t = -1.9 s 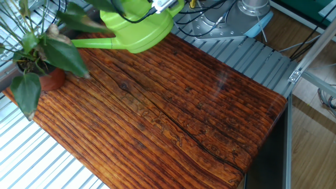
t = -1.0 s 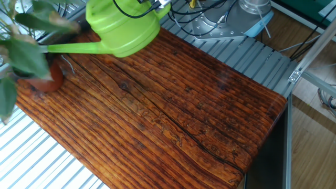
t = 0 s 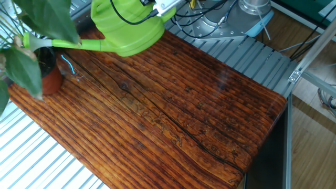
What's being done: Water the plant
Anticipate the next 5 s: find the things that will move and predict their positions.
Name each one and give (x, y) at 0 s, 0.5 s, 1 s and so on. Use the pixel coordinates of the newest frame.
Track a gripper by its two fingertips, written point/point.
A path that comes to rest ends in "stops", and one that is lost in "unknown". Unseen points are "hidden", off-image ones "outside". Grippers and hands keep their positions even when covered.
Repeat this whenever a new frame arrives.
green watering can: (120, 28) (122, 28) (121, 29) (127, 30) (126, 30) (126, 32) (126, 33) (128, 34) (131, 30) (131, 28) (133, 25)
potted plant: (31, 57) (33, 59) (32, 58) (35, 59) (35, 59) (34, 59) (35, 59) (35, 59) (38, 56) (40, 53) (43, 51)
gripper: outside outside outside outside outside outside (169, 0)/(168, 0) (172, 2)/(172, 3) outside outside outside

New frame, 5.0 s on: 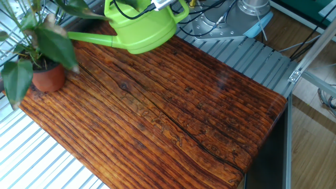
green watering can: (133, 25) (134, 24) (128, 28) (125, 31) (123, 29) (122, 26) (120, 22) (118, 16) (117, 10) (114, 3) (114, 2)
potted plant: (43, 51) (44, 51) (40, 58) (37, 59) (37, 58) (38, 57) (40, 54) (43, 51) (45, 50) stops

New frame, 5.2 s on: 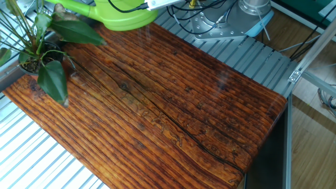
green watering can: (114, 2) (112, 1) (113, 6) (114, 12) (118, 12) (123, 9) (124, 9) (125, 7) (125, 4) (125, 5) (123, 10)

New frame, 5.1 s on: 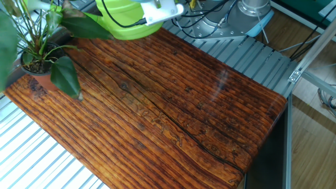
green watering can: (122, 11) (125, 19) (126, 23) (125, 22) (126, 18) (128, 14) (128, 12) (124, 18) (120, 22) (117, 20) (116, 16)
gripper: outside outside (171, 6)/(171, 6) (171, 5)/(171, 5) outside outside outside (172, 2)/(171, 2) (169, 10)/(168, 10) (165, 12)/(164, 12) (166, 3)/(166, 3)

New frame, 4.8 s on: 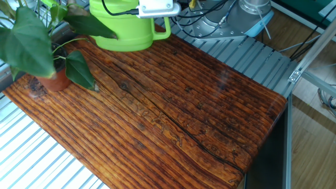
green watering can: (116, 19) (118, 12) (122, 1) (135, 0) (146, 0) (154, 0) (144, 0) (136, 0) (128, 0) (123, 0) (119, 0)
gripper: (165, 6)/(165, 7) outside outside outside outside outside outside outside outside outside outside

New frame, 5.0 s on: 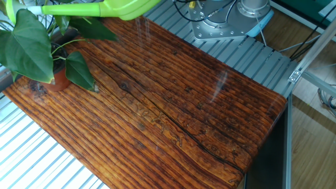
green watering can: (119, 0) (116, 0) (122, 0) (127, 0) (125, 0) (120, 0) (120, 0) (123, 0) (124, 0) (122, 0) (115, 0)

